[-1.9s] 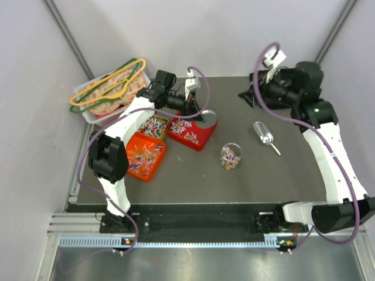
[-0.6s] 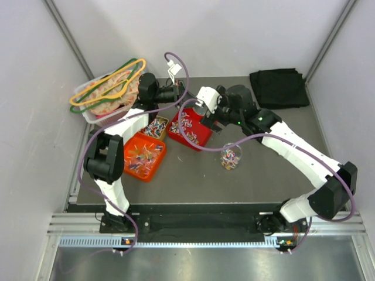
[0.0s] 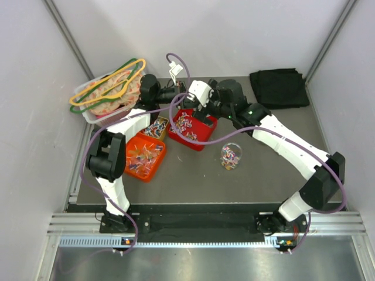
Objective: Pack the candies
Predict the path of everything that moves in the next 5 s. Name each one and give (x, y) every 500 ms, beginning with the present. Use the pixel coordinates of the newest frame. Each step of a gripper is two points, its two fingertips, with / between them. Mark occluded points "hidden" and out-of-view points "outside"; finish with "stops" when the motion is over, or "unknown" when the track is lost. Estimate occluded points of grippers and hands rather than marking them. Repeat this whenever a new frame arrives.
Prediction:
round silver lid: (193, 104) hidden hidden hidden hidden hidden (233, 130) (234, 141) (231, 153) (231, 151) (232, 149)
robot's left gripper: (204, 104)/(204, 105) (204, 104)/(204, 104) (205, 105)/(205, 105) (205, 104)/(205, 105) (204, 103)/(204, 104) (203, 101)/(201, 103) (186, 100)/(191, 103) (183, 109)/(194, 120) (169, 110)/(182, 119) stops
robot's right gripper: (201, 115)/(212, 94) (199, 116)/(210, 95) (199, 115)/(209, 96) (199, 115)/(209, 95) (199, 113)/(208, 94) (201, 114)/(210, 96) (219, 131)/(225, 112) (232, 155)/(236, 137) (226, 160)/(229, 144) (227, 158)/(231, 143) (228, 158)/(232, 142)

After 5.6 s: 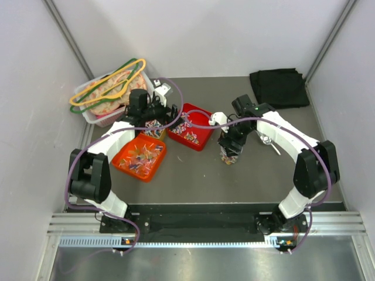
round silver lid: (233, 147) (233, 145) (233, 142) (233, 141) (233, 142) (232, 143) (232, 143) (232, 144) (233, 145) (233, 145) (231, 135)
clear jar of candies: (231, 151) (231, 150) (231, 148) (231, 148) (231, 149) (231, 149) (231, 148) (231, 148) (231, 148) (231, 147) (228, 140)
robot's left gripper: (172, 111)/(184, 120) (172, 111)/(184, 120) (173, 112)/(185, 121) (173, 112)/(185, 121) (173, 112)/(185, 121) (174, 113)/(185, 122) (174, 113)/(186, 122) (174, 114)/(186, 123) (174, 114)/(186, 123) (176, 115)/(187, 124) (184, 122)/(193, 133)
robot's right gripper: (229, 155)/(233, 140) (228, 153)/(233, 139) (229, 148)/(234, 133) (229, 149)/(234, 134) (229, 150)/(234, 136) (228, 150)/(233, 136) (228, 151)/(234, 136) (230, 151)/(236, 135) (229, 153)/(236, 137) (229, 152)/(235, 138) (230, 143)/(238, 130)

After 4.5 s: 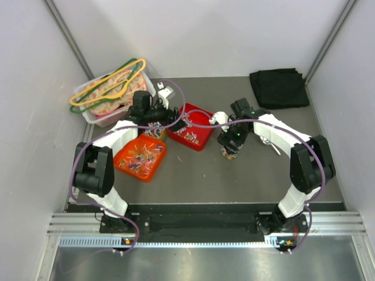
round silver lid: (233, 145) (231, 136) (230, 127) (232, 123) (233, 116) (234, 113) (235, 112) stops
clear jar of candies: (231, 148) (228, 140) (225, 134) (226, 130) (227, 124) (227, 121) (229, 120) stops
robot's left gripper: (176, 115)/(187, 124) (184, 122)/(193, 133) (198, 131)/(203, 143) (192, 125)/(198, 137) (206, 122)/(209, 138) (221, 113)/(223, 131) (225, 115)/(227, 134) (231, 113)/(233, 129) stops
robot's right gripper: (229, 152)/(235, 138) (230, 143)/(238, 130) (224, 136)/(232, 124) (227, 133)/(235, 122) (228, 125)/(236, 114) (229, 122)/(237, 111) (228, 122)/(237, 111) (226, 120)/(234, 110) stops

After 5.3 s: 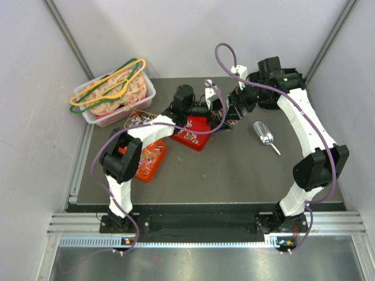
round silver lid: (235, 109) (235, 109) (236, 107) (237, 107) (246, 122) (260, 145) (292, 166) stops
clear jar of candies: (229, 117) (229, 116) (230, 115) (230, 115) (231, 114) (231, 113) (232, 109) (227, 106) (220, 103) (215, 102) (207, 103)
robot's left gripper: (231, 112)/(233, 127) (232, 111)/(233, 127) (233, 109)/(234, 124) (233, 109)/(234, 124) (233, 109)/(235, 124) (233, 108)/(235, 123) (234, 106)/(235, 122) (226, 106)/(230, 120) (215, 103)/(221, 116) (211, 103)/(217, 116) (203, 103)/(210, 116)
robot's right gripper: (225, 119)/(234, 107) (224, 119)/(234, 107) (225, 116)/(235, 104) (226, 117)/(236, 104) (228, 117)/(237, 103) (229, 116)/(238, 100) (233, 112)/(242, 96) (258, 104)/(272, 90) (279, 138)/(297, 130) (281, 172)/(296, 163) (279, 172)/(288, 167)

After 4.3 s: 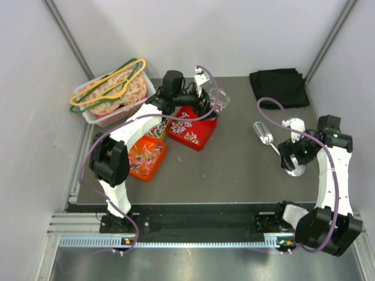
round silver lid: (294, 167) (295, 167) (295, 167) (288, 166) (267, 155) (234, 147) (226, 149) (221, 156) (221, 162) (222, 168) hidden
clear jar of candies: (217, 102) (210, 103) (203, 103) (201, 102) (199, 104) (197, 100) (197, 101) (197, 101) (196, 103) (195, 105) (194, 106)
robot's left gripper: (212, 101)/(219, 115) (206, 105)/(213, 118) (198, 102)/(205, 114) (196, 103)/(204, 114) (194, 104)/(201, 117) (191, 99)/(198, 113) (191, 101)/(198, 115) (192, 101)/(198, 116) (192, 102)/(198, 116) (190, 105)/(196, 119) (188, 106)/(194, 120)
robot's right gripper: (282, 166)/(299, 156) (283, 171)/(293, 165) (278, 171)/(286, 167) (282, 171)/(282, 170) (261, 158)/(261, 158) (235, 148)/(235, 148) (230, 151)/(230, 151) (238, 154)/(238, 153) (230, 168)/(235, 152) (223, 174)/(224, 156) (223, 170)/(222, 160)

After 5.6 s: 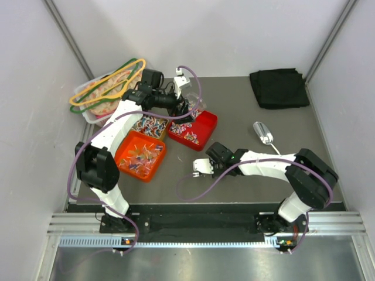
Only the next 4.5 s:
round silver lid: hidden hidden (211, 166) (201, 160) (204, 156) (209, 161) stops
clear jar of candies: (194, 107) (192, 106) (189, 105) (189, 104) (189, 104) (189, 105) (189, 104) (178, 100) (164, 98) (162, 101)
robot's left gripper: (188, 106)/(194, 120) (187, 107)/(193, 120) (184, 106)/(191, 119) (183, 106)/(190, 118) (183, 105)/(190, 118) (183, 106)/(190, 118) (184, 106)/(190, 118) (175, 102)/(184, 113) (161, 100)/(171, 109) (158, 102)/(168, 111)
robot's right gripper: (223, 167)/(223, 166) (218, 169)/(218, 169) (214, 168)/(214, 168) (204, 161)/(204, 161) (209, 157)/(209, 157) (215, 159)/(215, 159) (223, 158)/(227, 155) (220, 160)/(227, 147) (210, 165)/(215, 150) (207, 167)/(212, 151)

